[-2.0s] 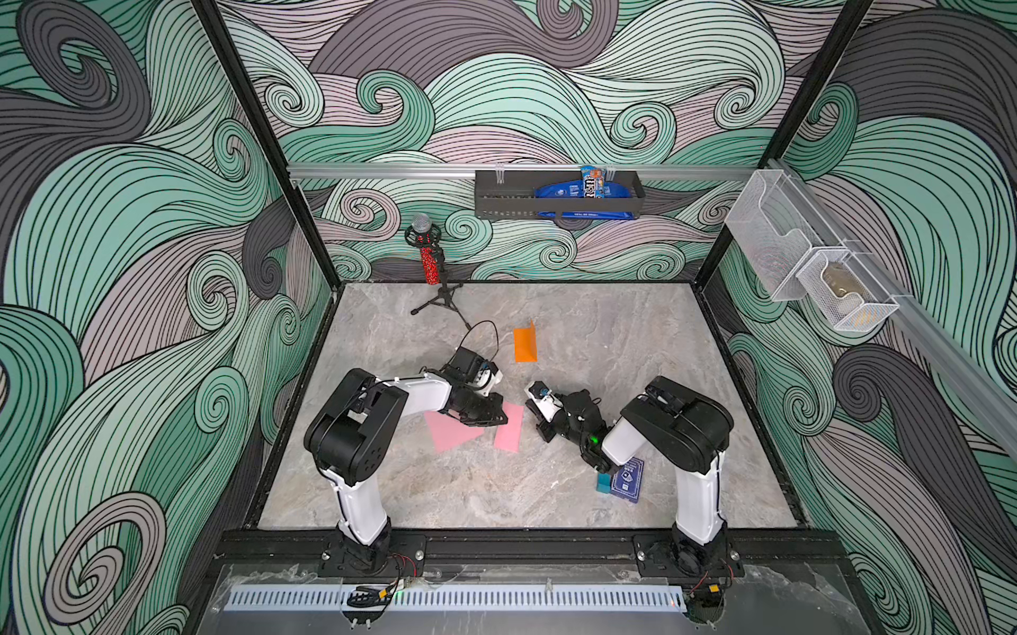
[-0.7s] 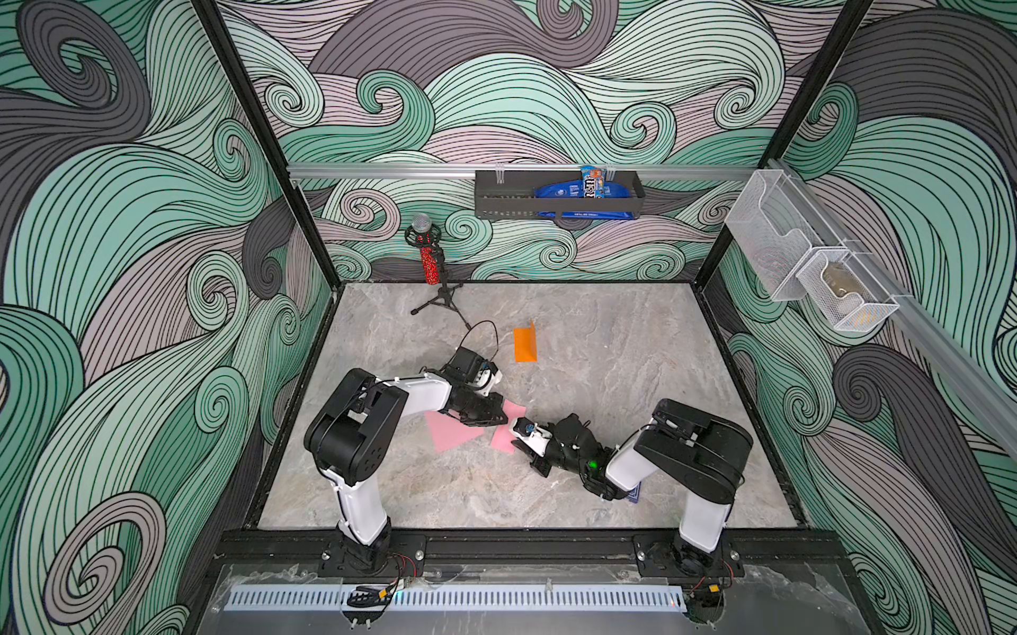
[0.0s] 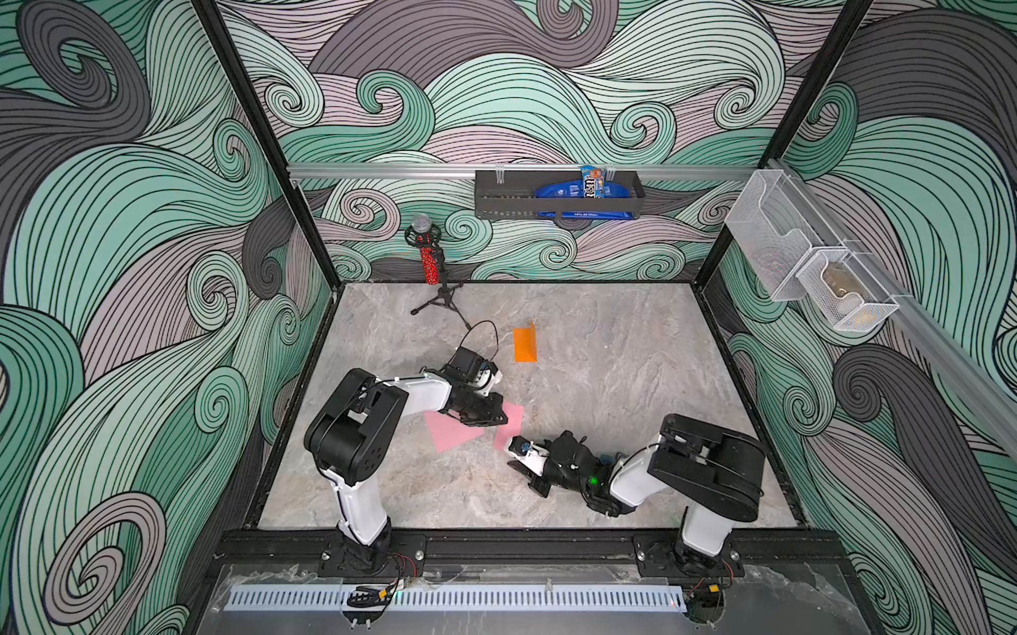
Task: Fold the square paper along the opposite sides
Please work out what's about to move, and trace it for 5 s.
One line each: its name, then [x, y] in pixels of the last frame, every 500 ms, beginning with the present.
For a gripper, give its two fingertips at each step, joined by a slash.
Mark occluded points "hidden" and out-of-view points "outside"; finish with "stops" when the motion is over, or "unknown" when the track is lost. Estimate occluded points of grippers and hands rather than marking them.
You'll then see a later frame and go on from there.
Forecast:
folded pink paper: [508, 427] [510, 405] [516, 387] [516, 381] [515, 379] [533, 359] [557, 335] [556, 337] [555, 337] [553, 337] hidden
left gripper: [508, 419]/[507, 422] [510, 395]/[508, 398] [515, 379]/[515, 382] [514, 373]/[514, 376] [513, 371]/[513, 375] [507, 373]/[506, 376] [497, 384]/[497, 387] [496, 389]/[494, 392] [496, 387]/[494, 391] [496, 387]/[494, 391] [466, 384]/[464, 388]
right gripper: [507, 460]/[508, 465] [520, 397]/[521, 402] [527, 379]/[527, 382] [525, 377]/[525, 380] [524, 376]/[524, 379] [541, 357]/[541, 360] [564, 332]/[564, 335] [563, 335]/[563, 338] [563, 333]/[563, 338] [561, 333]/[563, 338] [528, 347]/[530, 352]

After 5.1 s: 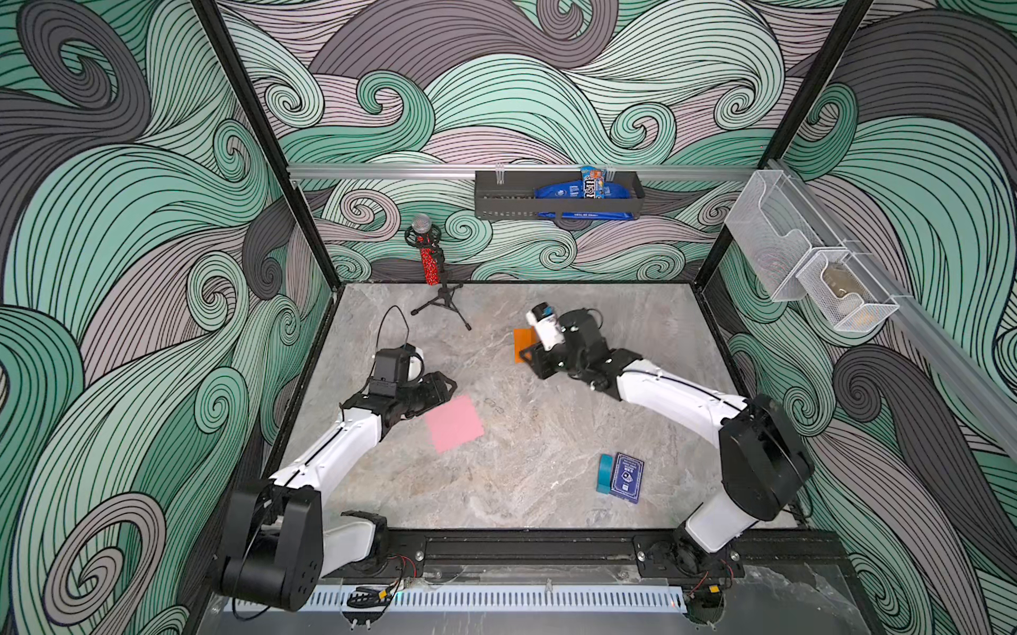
pink square paper: [453, 424] [451, 424] [472, 422] [494, 425] [494, 425] [495, 420] [489, 411] [497, 394] stops
left gripper: [458, 383]/[456, 387] [431, 389]/[429, 395] [441, 398]/[439, 403] [470, 416]/[469, 421] [494, 414]/[493, 419] [492, 414]/[491, 418] [489, 403]/[488, 408] [497, 389]/[497, 392] stops
right gripper: [520, 351]/[521, 356] [456, 410]/[458, 414] [488, 416]/[489, 421] [507, 399]/[508, 404] [506, 427]/[506, 432] [495, 430]/[497, 434] [513, 397]/[513, 400] [524, 389]/[524, 394] [516, 389]/[516, 394] [503, 390]/[503, 394] [506, 385]/[506, 389]

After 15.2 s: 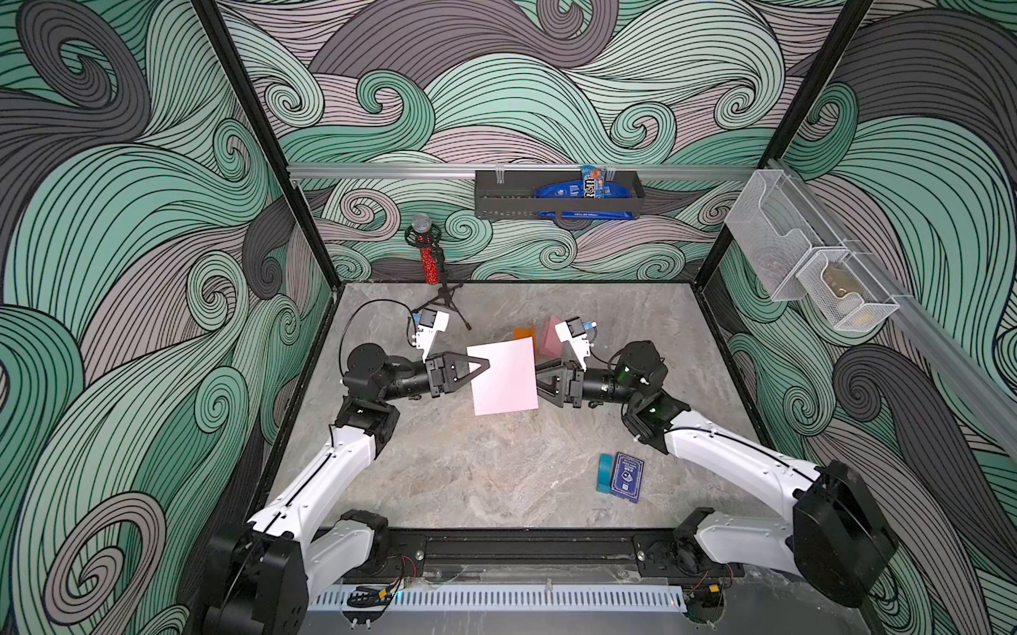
right gripper: [523, 370]/[523, 383] [516, 370]/[518, 384] [503, 380]/[504, 394] [487, 390]/[486, 398] [477, 392]/[477, 397] [474, 390]/[474, 394] [473, 388]/[473, 393] [472, 387]/[472, 392] [477, 386]/[477, 390] stops

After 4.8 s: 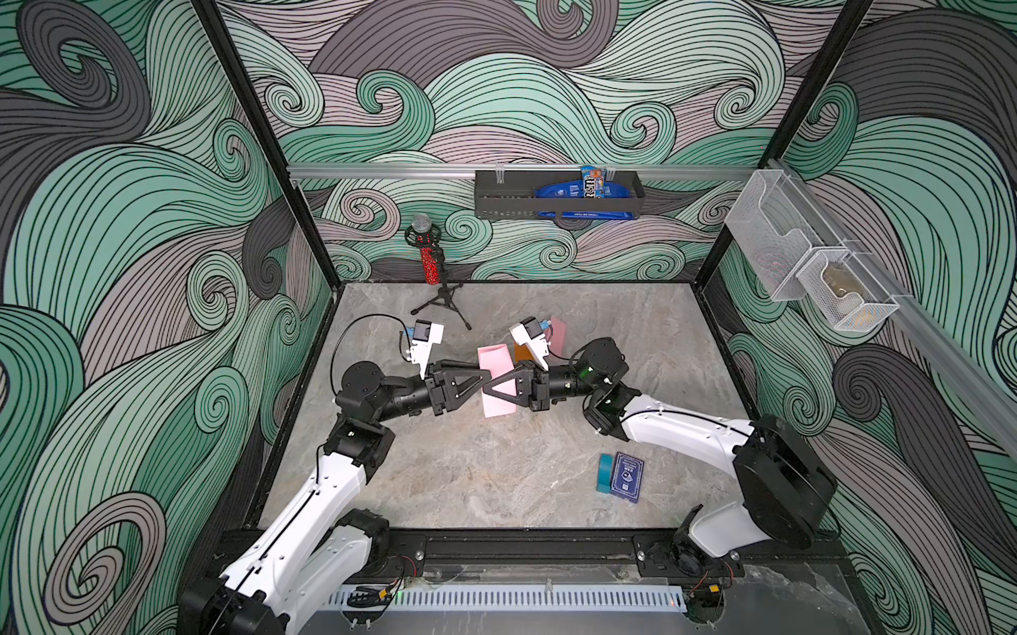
pink square paper: [497, 379] [494, 383] [496, 405] [501, 432] [500, 435] [499, 435] [498, 435] [495, 438] stops
left gripper: [488, 368]/[488, 379] [493, 368]/[493, 371] [498, 392]/[498, 395] [507, 419]/[505, 422] [504, 424]/[502, 427] [502, 422]/[501, 425] [502, 423]/[500, 426] [497, 425]/[495, 428] stops
right gripper: [481, 386]/[481, 391] [480, 392]/[480, 397] [534, 404]/[529, 421] [526, 427]/[523, 440] [502, 429]/[502, 435] [499, 440]/[499, 444] [497, 447]/[499, 452] [496, 432]/[497, 437] [494, 418]/[496, 422] [501, 415]/[503, 420] [512, 413]/[513, 418]

